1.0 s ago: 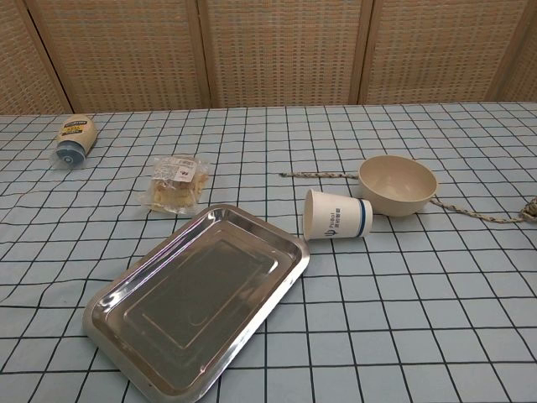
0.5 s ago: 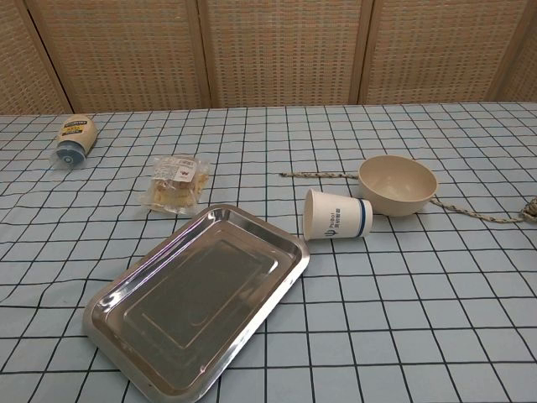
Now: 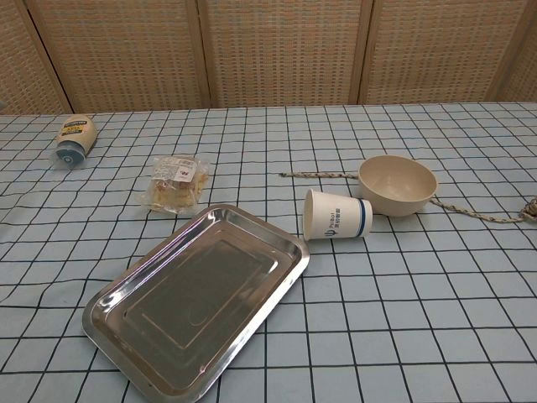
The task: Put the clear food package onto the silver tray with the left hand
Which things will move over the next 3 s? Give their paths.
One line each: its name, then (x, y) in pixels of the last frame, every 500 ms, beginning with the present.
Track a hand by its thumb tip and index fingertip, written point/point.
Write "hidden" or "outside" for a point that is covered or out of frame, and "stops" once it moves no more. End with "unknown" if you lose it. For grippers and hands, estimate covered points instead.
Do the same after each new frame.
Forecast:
clear food package: (177, 185) (177, 185) (177, 185) (182, 183) (175, 144) (196, 218) (215, 264)
left robot hand: outside (90, 184)/(127, 118) (146, 193)/(178, 139) (166, 201)/(191, 152) (157, 161)/(182, 104) (161, 233)/(219, 170) (116, 223)/(176, 138)

